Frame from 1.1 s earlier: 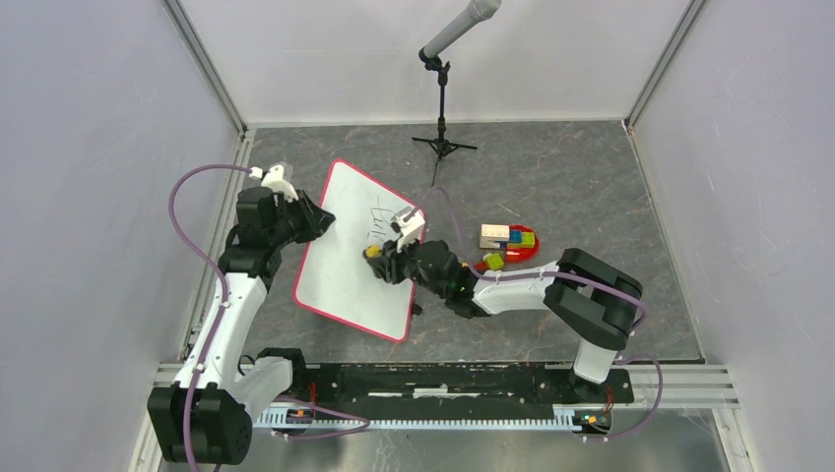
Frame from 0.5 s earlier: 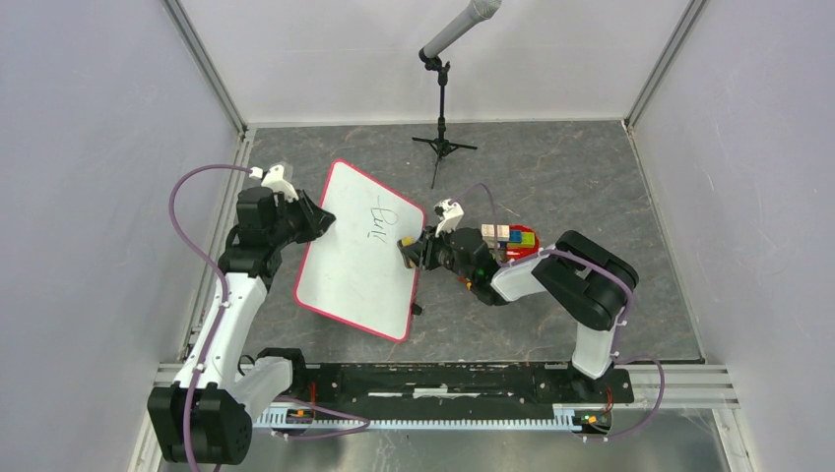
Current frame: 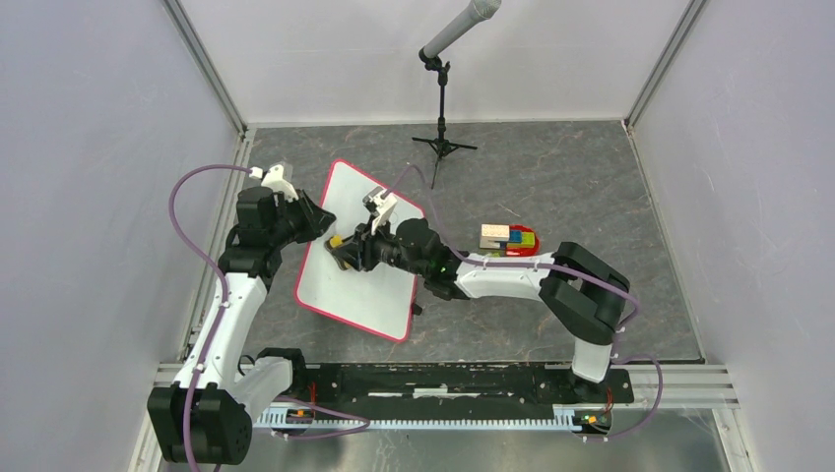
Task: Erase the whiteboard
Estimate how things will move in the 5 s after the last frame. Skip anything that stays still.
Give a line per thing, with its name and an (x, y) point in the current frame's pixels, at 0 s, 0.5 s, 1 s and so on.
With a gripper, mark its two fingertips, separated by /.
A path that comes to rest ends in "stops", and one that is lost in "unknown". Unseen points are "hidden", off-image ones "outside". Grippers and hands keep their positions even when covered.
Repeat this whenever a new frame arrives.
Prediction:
yellow bone-shaped eraser: (338, 248) (397, 231) (344, 230) (403, 213) (372, 204) (387, 199) (356, 183) (386, 200) (366, 236) (414, 275) (476, 241)
robot's right gripper: (337, 245)/(343, 240) (394, 231)/(401, 229) (342, 226)/(349, 221) (401, 213)/(408, 212) (343, 198)/(350, 195) (398, 207)/(405, 206) (355, 182)/(363, 180) (399, 206)/(406, 205) (361, 245)/(368, 241) (407, 280)/(414, 274) (492, 236)/(501, 234)

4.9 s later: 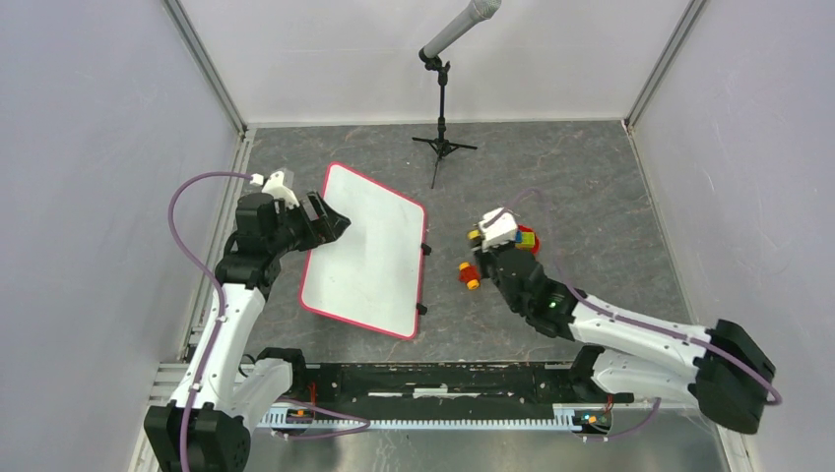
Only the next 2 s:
yellow bone-shaped eraser: (476, 241) hidden hidden (577, 286) (577, 286)
robot's left gripper: (320, 228)/(348, 220) (320, 231)/(350, 223) (317, 231)/(347, 222) (289, 177)/(323, 170) (304, 146)/(336, 166)
robot's right gripper: (474, 239)/(482, 235) (568, 271)/(582, 276) (549, 251)/(587, 258) (535, 227)/(576, 218) (558, 207)/(604, 197)

